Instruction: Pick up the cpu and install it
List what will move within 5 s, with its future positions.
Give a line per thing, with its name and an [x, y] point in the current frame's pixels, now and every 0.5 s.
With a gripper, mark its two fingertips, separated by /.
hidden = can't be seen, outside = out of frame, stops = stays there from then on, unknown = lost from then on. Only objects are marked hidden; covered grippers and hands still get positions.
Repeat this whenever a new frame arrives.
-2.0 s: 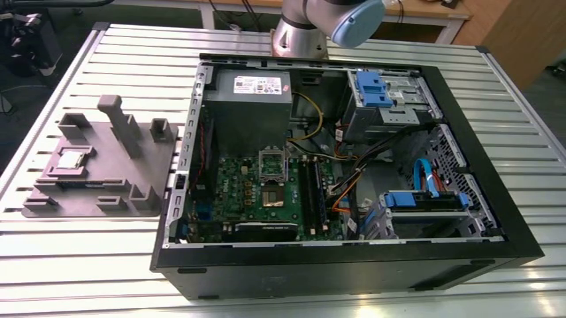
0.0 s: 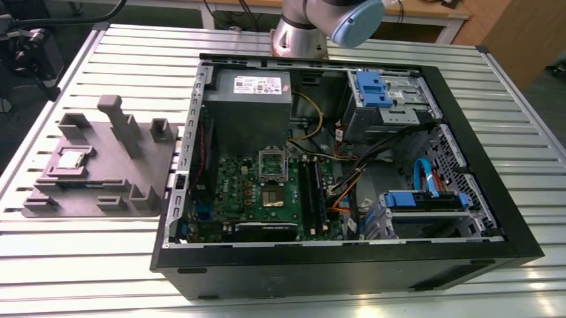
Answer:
gripper: [57, 105]/[16, 104] [57, 105]/[15, 105] [58, 106]/[16, 105] [59, 107]/[18, 106] [60, 108]/[18, 107] [60, 108]/[19, 108] [61, 109]/[19, 108] [62, 110]/[21, 110] [64, 115]/[23, 114] [65, 119]/[25, 119] [64, 123]/[24, 123]

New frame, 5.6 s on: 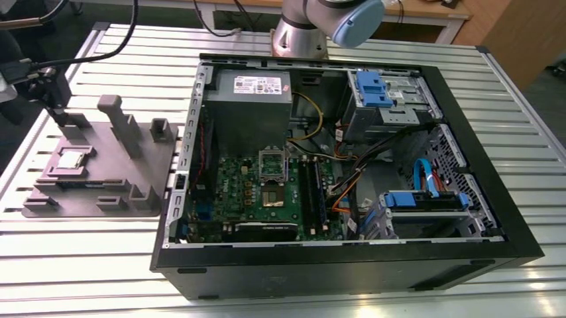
gripper: [66, 129]/[27, 130] [68, 132]/[29, 133] [68, 133]/[29, 133] [69, 134]/[30, 134] [70, 135]/[31, 136] [71, 138]/[33, 138] [73, 141]/[35, 142] stops

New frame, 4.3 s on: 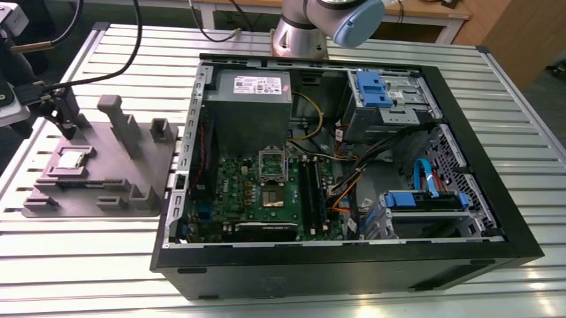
gripper: [74, 143]/[37, 143] [75, 143]/[37, 144] [77, 145]/[40, 146] [79, 149]/[42, 149] [81, 151]/[45, 152] [82, 152]/[46, 153] [83, 154]/[47, 154] [85, 157]/[50, 157] [87, 159]/[53, 160] stops

